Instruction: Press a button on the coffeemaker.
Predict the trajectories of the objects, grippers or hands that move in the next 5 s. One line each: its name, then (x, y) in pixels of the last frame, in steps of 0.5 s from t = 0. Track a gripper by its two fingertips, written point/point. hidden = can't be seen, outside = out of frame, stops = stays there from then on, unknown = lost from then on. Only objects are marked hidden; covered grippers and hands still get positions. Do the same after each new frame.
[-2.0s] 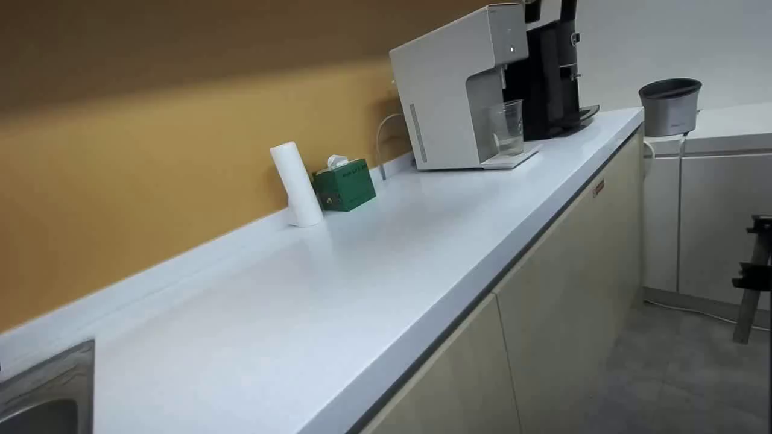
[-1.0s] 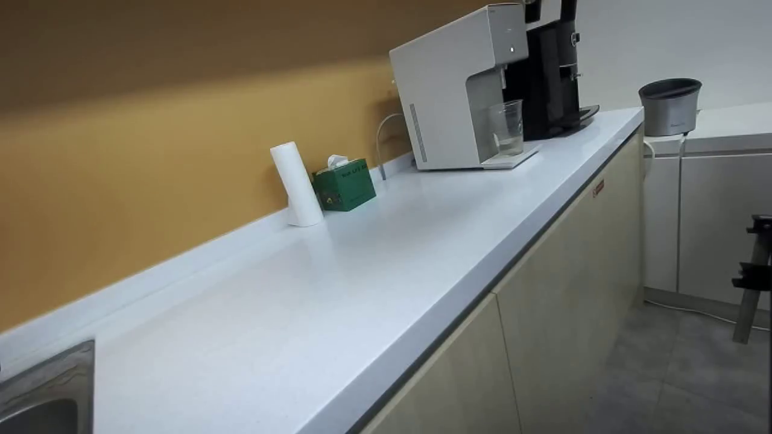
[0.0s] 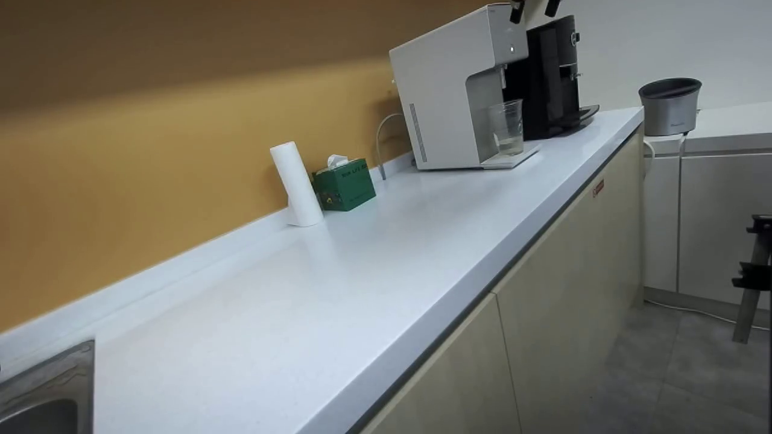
gripper: (546, 14)/(515, 21) (544, 23)/(527, 26) (536, 27)/(535, 27) (532, 24)/(532, 24) (527, 31)/(527, 31) (527, 40)/(527, 40) (521, 46)/(520, 46) (515, 50)/(515, 50) (512, 52)/(512, 52) (513, 54)/(513, 54) (523, 43)/(523, 43)

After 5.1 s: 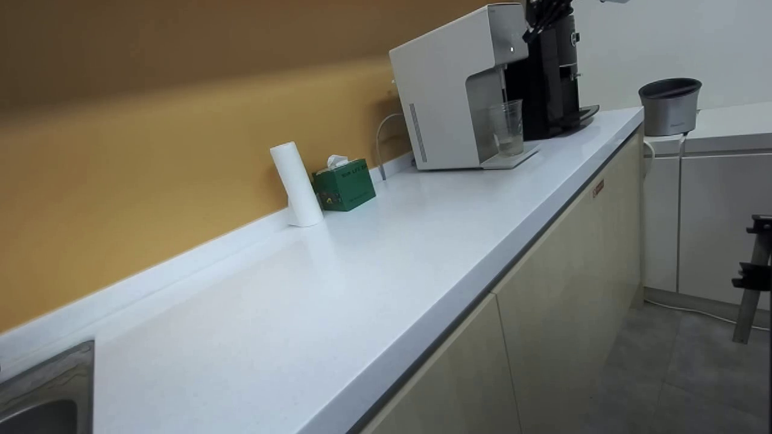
gripper: (524, 40)/(524, 40) (539, 32)/(539, 32) (541, 32)/(541, 32) (538, 33)/(537, 33) (537, 34)/(536, 34) (537, 34)/(536, 34) (533, 35)/(532, 35) (519, 44)/(519, 44) (515, 50)/(515, 50) stops

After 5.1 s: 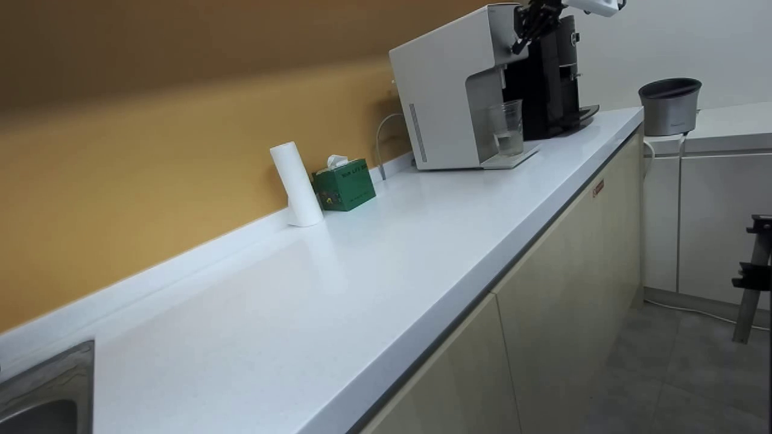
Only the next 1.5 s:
gripper: (512, 52)/(512, 52) (512, 48)/(512, 48) (538, 29)/(537, 29) (551, 27)/(537, 26)

